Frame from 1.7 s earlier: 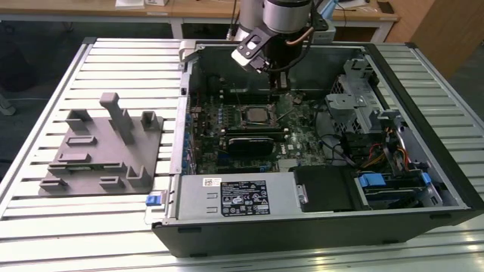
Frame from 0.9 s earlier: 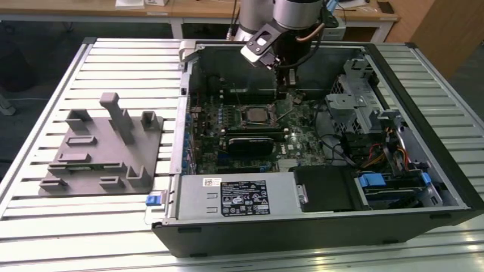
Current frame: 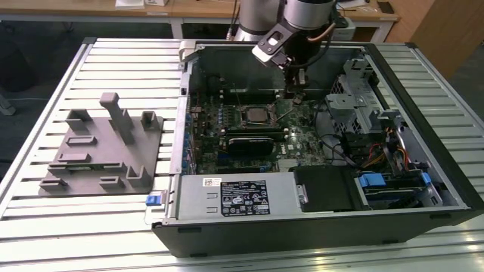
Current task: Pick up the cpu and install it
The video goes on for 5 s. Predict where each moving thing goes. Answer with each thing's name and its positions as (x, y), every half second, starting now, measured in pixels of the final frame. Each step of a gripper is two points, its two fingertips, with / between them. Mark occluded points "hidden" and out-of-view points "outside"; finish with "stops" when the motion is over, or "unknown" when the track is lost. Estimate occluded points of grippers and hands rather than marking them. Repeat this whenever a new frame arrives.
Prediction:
gripper: (288, 101)/(288, 100) (289, 100)/(289, 100) (290, 101)/(290, 101) (293, 100)/(293, 99) (295, 99)/(295, 99) (297, 100)/(297, 100) (298, 101)/(298, 101) (297, 104)/(297, 103) (297, 104)/(297, 104) (294, 104)/(294, 104) (290, 104)/(289, 104)

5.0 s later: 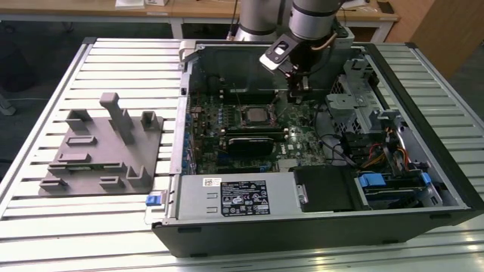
metal CPU socket locking lever: (283, 113) (281, 111) (279, 111) (277, 110) (275, 111) (273, 111) (270, 112) (268, 113) (266, 114) (264, 116) (262, 119)
gripper: (290, 104)/(289, 104) (285, 105)/(285, 104) (283, 106)/(283, 105) (279, 106)/(279, 106) (276, 107)/(276, 107) (269, 108)/(269, 108) (264, 109)/(264, 109) (258, 110)/(258, 110) (254, 112)/(254, 111) (249, 113)/(249, 113) (248, 115)/(248, 115)

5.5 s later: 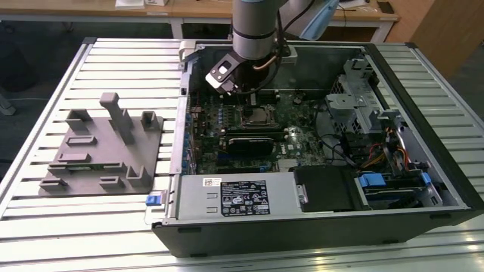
gripper: (247, 117)/(247, 117) (247, 117)/(247, 117) (248, 117)/(248, 117) (249, 114)/(249, 114) (250, 114)/(250, 113) (253, 114)/(253, 113) (256, 114)/(256, 113) (258, 113)/(258, 113) (258, 113)/(258, 113) (258, 112)/(258, 111) (259, 105)/(259, 105)

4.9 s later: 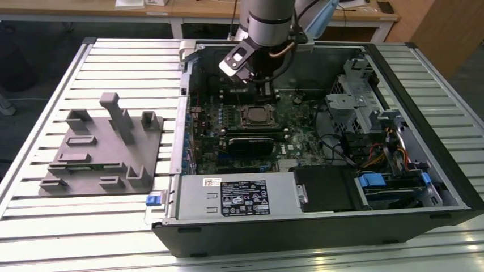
gripper: (259, 107)/(259, 107) (260, 99)/(260, 99) (261, 93)/(261, 93) stops

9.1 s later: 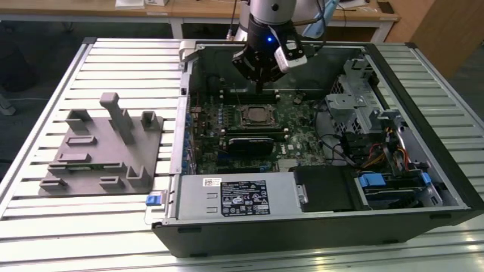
gripper: (258, 95)/(258, 95) (258, 96)/(257, 96) (253, 96)/(253, 96) (248, 96)/(248, 96) (243, 97)/(243, 97) (238, 98)/(238, 98) (235, 99)/(234, 99) (231, 98)/(231, 98) (230, 97)/(230, 97) stops

